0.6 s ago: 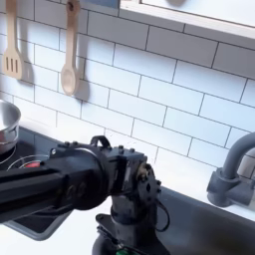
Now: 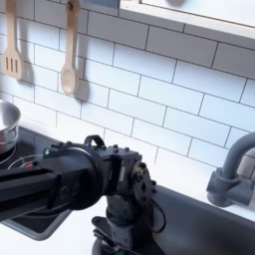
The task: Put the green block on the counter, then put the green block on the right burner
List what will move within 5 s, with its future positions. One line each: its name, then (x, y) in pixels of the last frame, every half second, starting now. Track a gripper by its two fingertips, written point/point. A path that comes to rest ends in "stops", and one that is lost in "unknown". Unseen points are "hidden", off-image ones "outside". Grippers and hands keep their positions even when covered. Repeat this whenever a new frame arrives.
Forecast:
green block: (119, 253) (118, 195) (131, 157) (129, 169) (103, 181) (61, 178) (27, 173) (15, 175) (16, 183) (17, 191) (22, 191)
gripper: outside (105, 226)/(122, 233) (131, 152)/(148, 155) (125, 169)/(144, 174) (109, 184)/(129, 190) (60, 178)/(79, 182) (19, 168)/(38, 171) (12, 178)/(30, 181) (11, 189)/(28, 192) (9, 192)/(28, 196) (10, 184)/(44, 187)

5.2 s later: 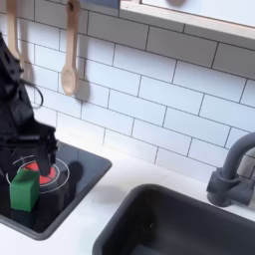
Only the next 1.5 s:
gripper: (11, 165)/(46, 165) (9, 140)/(47, 138) (6, 158)/(45, 160) (6, 158)/(45, 160)

